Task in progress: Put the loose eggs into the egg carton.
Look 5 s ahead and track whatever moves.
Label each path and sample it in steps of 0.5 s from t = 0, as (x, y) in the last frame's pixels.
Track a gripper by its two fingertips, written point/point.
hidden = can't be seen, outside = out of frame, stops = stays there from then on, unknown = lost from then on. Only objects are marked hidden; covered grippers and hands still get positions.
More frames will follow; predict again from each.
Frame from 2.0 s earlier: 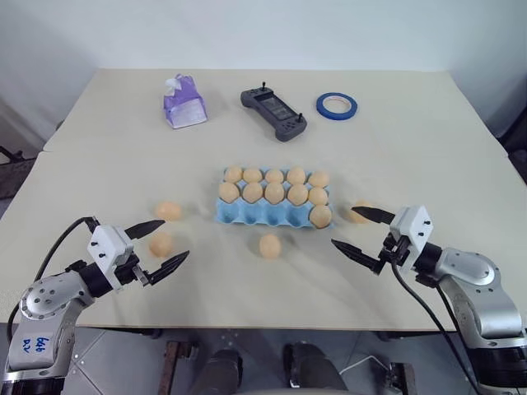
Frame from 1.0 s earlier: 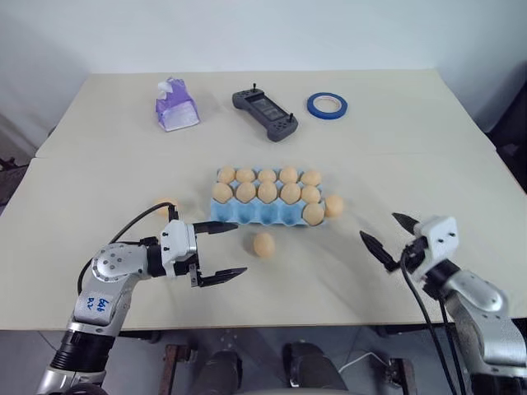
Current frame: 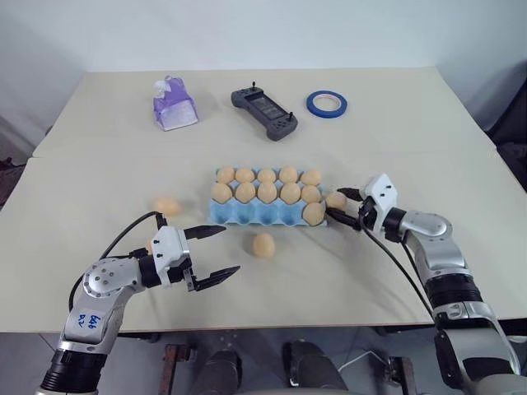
brown egg: (336, 202) (334, 181) (302, 210) (298, 216) (297, 215) (296, 214) (295, 214) (294, 214) (295, 214) (296, 213) (301, 214)
brown egg: (263, 245) (263, 245) (267, 246) (271, 247) (271, 245) (270, 244) (230, 233) (190, 221) (185, 215) (189, 211) (202, 197)
brown egg: (158, 246) (163, 246) (163, 247) (168, 249) hidden (165, 245) (155, 238) (145, 230) (142, 224) hidden (151, 230)
brown egg: (167, 207) (167, 206) (171, 206) (177, 202) (176, 202) (175, 202) (174, 199) (173, 195) (182, 179) (182, 163) (183, 148)
left gripper: (226, 228)/(240, 266) (197, 216)/(217, 249) (191, 218)/(213, 249) (202, 223)/(220, 257) (206, 231)/(221, 265) (198, 237)/(214, 272) (186, 236)/(206, 268) (174, 236)/(197, 265) (160, 233)/(187, 258) (179, 190)/(209, 209) (194, 193)/(222, 207)
right gripper: (337, 189)/(325, 210) (335, 170)/(322, 188) (299, 186)/(286, 216) (358, 212)/(338, 242) (344, 231)/(327, 263) (278, 232)/(268, 269) (274, 228)/(266, 261) (271, 224)/(264, 253) (305, 223)/(295, 262) (320, 230)/(310, 270) (326, 225)/(313, 264)

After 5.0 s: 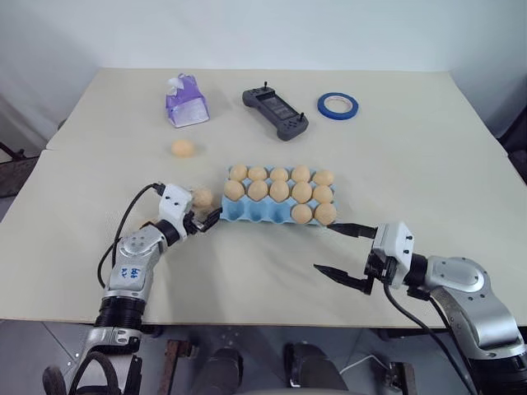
brown egg: (202, 197) (211, 188) (260, 203) (278, 210) (279, 211) (281, 211) (278, 211) (282, 211) (279, 210) (274, 210) (284, 209)
brown egg: (151, 230) hidden (151, 232) (151, 231) hidden (153, 231) (157, 232) (202, 221) (253, 206) (249, 208) (259, 207)
brown egg: (183, 148) (187, 136) (185, 136) (182, 138) (182, 144) (185, 152) (183, 159) (187, 161) (184, 163) (179, 164) (192, 161)
left gripper: (194, 193)/(222, 207) (206, 180)/(224, 193) (259, 190)/(272, 210) (245, 195)/(261, 226) (166, 217)/(191, 246) (109, 237)/(143, 257) (153, 217)/(178, 234) (210, 208)/(220, 222) (259, 190)/(268, 214) (173, 184)/(200, 209) (129, 175)/(164, 184)
right gripper: (326, 225)/(313, 264) (327, 225)/(313, 263) (330, 226)/(314, 262) (329, 226)/(316, 266) (324, 220)/(315, 266) (322, 213)/(315, 260) (325, 216)/(316, 261) (330, 219)/(318, 263) (338, 222)/(320, 265) (333, 219)/(317, 262) (320, 211)/(306, 253)

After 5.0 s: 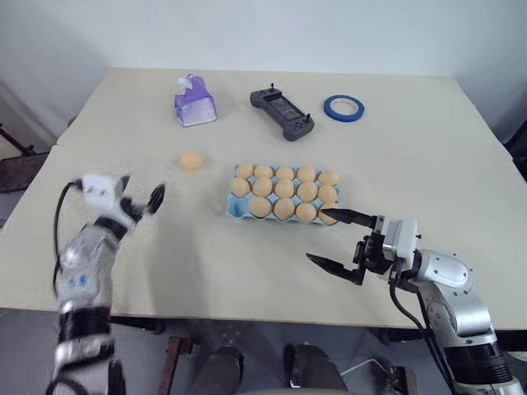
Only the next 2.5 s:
brown egg: (306, 212) (298, 211) (294, 207) (292, 207) stops
brown egg: (284, 209) (276, 208) (272, 206) (271, 204) stops
brown egg: (259, 207) (250, 207) (247, 205) stops
brown egg: (192, 161) (185, 165) (184, 167) (185, 159) (200, 180) (216, 197)
left gripper: (129, 175)/(164, 184) (170, 162)/(195, 164) (178, 162)/(200, 162) (192, 147)/(205, 156) (200, 165)/(211, 184) (193, 179)/(206, 205)
right gripper: (320, 211)/(306, 253) (326, 216)/(309, 259) stops

